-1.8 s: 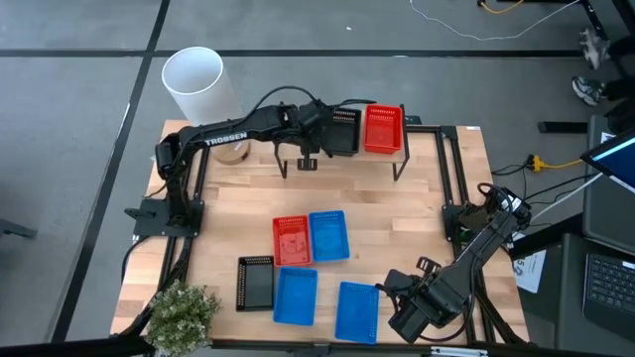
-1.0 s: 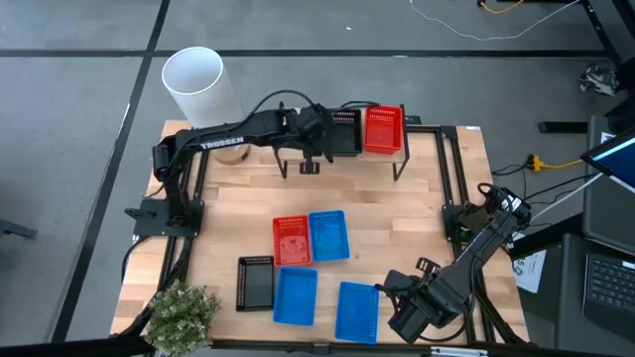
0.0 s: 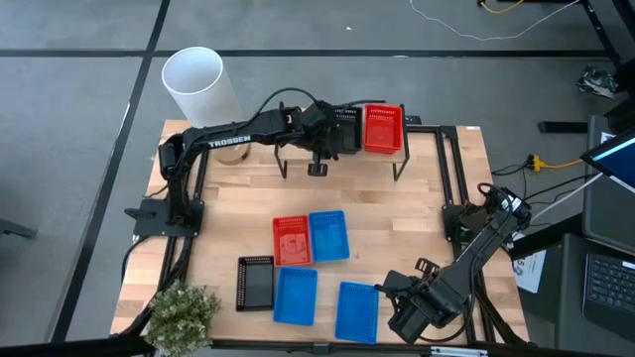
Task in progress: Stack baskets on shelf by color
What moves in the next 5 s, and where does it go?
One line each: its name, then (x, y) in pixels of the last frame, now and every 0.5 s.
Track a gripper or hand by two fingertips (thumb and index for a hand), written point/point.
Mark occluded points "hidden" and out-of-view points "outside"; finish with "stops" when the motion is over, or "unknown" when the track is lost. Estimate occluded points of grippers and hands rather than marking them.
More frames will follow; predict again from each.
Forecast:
hand on the left: outside outside (283, 355)/(297, 342) (287, 350)/(305, 332) (283, 349)/(300, 330) (281, 352)/(298, 335) (279, 350)/(294, 332) (277, 348)/(293, 328) outside outside outside
robot's left gripper: (338, 147)/(338, 151) (337, 139)/(336, 144) (335, 119)/(335, 124) (341, 121)/(341, 125) (335, 117)/(336, 121) (334, 119)/(335, 123) (330, 110)/(330, 114) (332, 111)/(332, 115) (332, 110)/(332, 114) (321, 106)/(321, 110) (276, 121)/(276, 125)
robot's right gripper: (406, 301)/(409, 296) (403, 296)/(404, 291) (384, 268)/(386, 262) (387, 266)/(389, 260) (390, 271)/(392, 266) (391, 274)/(394, 269) (390, 275)/(392, 270) (390, 275)/(392, 270) (390, 275)/(392, 270) (372, 241)/(374, 236) (351, 153)/(353, 147)

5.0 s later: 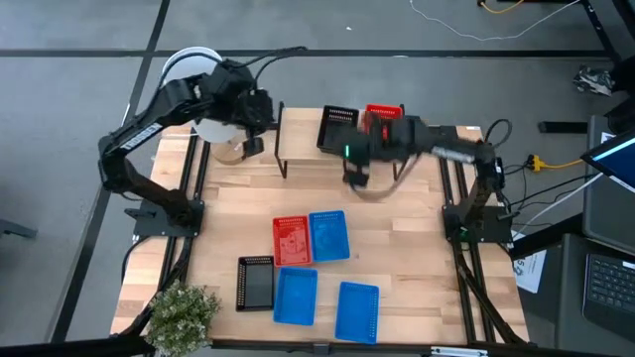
robot's right gripper: (351, 153)/(353, 147) (329, 130)/(331, 125) (326, 120)/(327, 116) (322, 120)/(323, 116) (309, 136)/(310, 131) (313, 144)/(313, 139) (314, 149)/(315, 144) (333, 133)/(335, 128) (329, 143)/(330, 138) (326, 142)/(329, 138) (331, 127)/(333, 123)

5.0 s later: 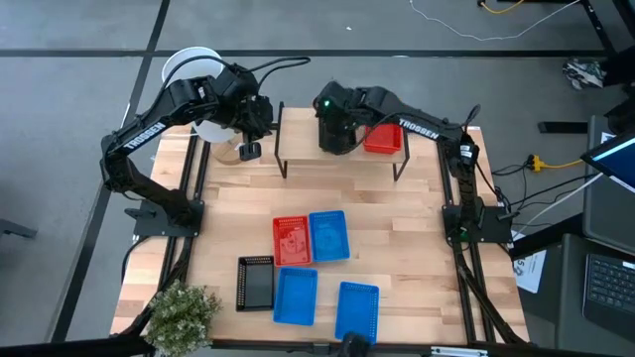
blue plastic basket: (328, 236) (328, 236) (328, 236) (328, 236) (328, 236) (328, 236) (328, 236) (328, 236) (328, 236) (325, 225) (309, 177)
hand on the right: outside (399, 349)/(392, 328) (395, 353)/(391, 335) (387, 355)/(383, 340) outside outside outside outside outside outside outside
robot's left gripper: (272, 128)/(272, 132) (272, 128)/(273, 132) (276, 124)/(276, 129) (276, 123)/(276, 128) (277, 122)/(277, 127) (277, 122)/(277, 127) (278, 160)/(278, 164) (279, 173)/(278, 177) (280, 167)/(279, 172) (281, 166)/(280, 171) (274, 154)/(273, 159)
robot's right gripper: (331, 127)/(333, 123) (349, 118)/(350, 113) (353, 117)/(354, 113) (338, 139)/(339, 134) (339, 146)/(339, 142) (353, 132)/(354, 127) (357, 208)/(356, 203) (339, 248)/(338, 243) (335, 260)/(335, 255) (336, 258)/(336, 255) (322, 241)/(322, 240)

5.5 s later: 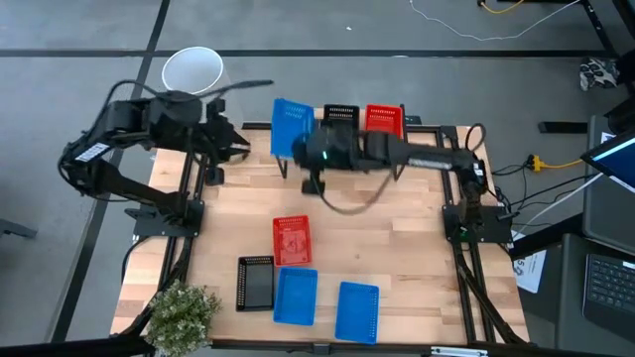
blue plastic basket: (357, 312) (357, 312) (357, 312) (357, 312) (357, 312) (357, 312) (357, 312) (357, 312) (357, 312) (363, 295) (368, 267)
robot's left gripper: (251, 144)/(251, 150) (248, 144)/(248, 149) (250, 145)/(250, 151) (250, 145)/(250, 151) (249, 146)/(249, 151) (249, 146)/(249, 151) (229, 150)/(230, 155) (267, 181)/(267, 186) (288, 209)/(288, 214) stops
robot's right gripper: (296, 159)/(296, 158) (302, 152)/(302, 152) (302, 152)/(302, 151) (304, 154)/(305, 150) (300, 150)/(301, 146) (298, 148)/(299, 143) (341, 191)/(342, 186) (373, 252)/(374, 247) (360, 304)/(361, 299) (364, 301)/(365, 298) (356, 242)/(357, 240)

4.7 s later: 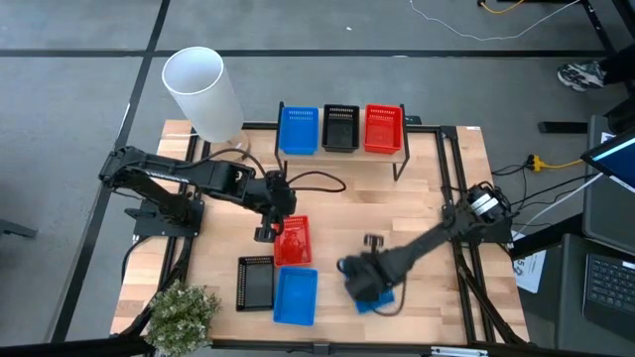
blue plastic basket: (367, 284) (368, 256) (368, 255) (367, 255) (358, 252) (311, 150) (301, 117) (301, 117) (300, 124) (299, 128) (299, 129)
red plastic basket: (292, 240) (292, 240) (292, 240) (292, 240) (292, 240) (292, 240) (292, 240) (292, 240) (292, 240) (292, 240) (311, 239)
robot's left gripper: (291, 211)/(291, 216) (292, 208)/(291, 213) (291, 208)/(291, 213) (292, 208)/(291, 212) (284, 201)/(284, 205) (265, 173)/(265, 178) (265, 173)/(265, 178) (264, 173)/(264, 178) (263, 174)/(263, 179) (263, 174)/(263, 179) (265, 212)/(265, 216)
robot's right gripper: (362, 266)/(362, 263) (350, 242)/(351, 239) (376, 287)/(376, 281) (383, 283)/(383, 272) (367, 277)/(367, 276) (316, 182)/(316, 182) (297, 133)/(297, 133) (304, 143)/(304, 143) (304, 145)/(305, 142) (299, 146)/(301, 140) (341, 210)/(342, 204)

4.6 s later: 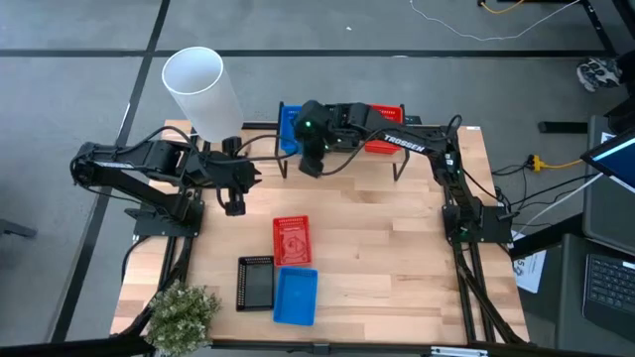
red plastic basket: (292, 240) (315, 238) (339, 237) (351, 231) (356, 223) (360, 217) (360, 217) (360, 216) (356, 196) (396, 118) (386, 110)
robot's left gripper: (263, 174)/(263, 179) (261, 221)/(261, 225) (291, 236)/(291, 239) (301, 219)/(301, 223) (272, 195)/(272, 199) (258, 189)/(259, 193) (254, 188)/(254, 192) (247, 182)/(248, 186) (241, 173)/(242, 177) stops
robot's right gripper: (303, 153)/(305, 147) (352, 222)/(352, 216) (390, 270)/(391, 264) (368, 262)/(370, 256) (354, 258)/(356, 253) (353, 259)/(354, 253) (351, 244)/(353, 238) (358, 239)/(358, 238) (355, 225)/(355, 225) (391, 149)/(391, 149) (384, 132)/(384, 132)

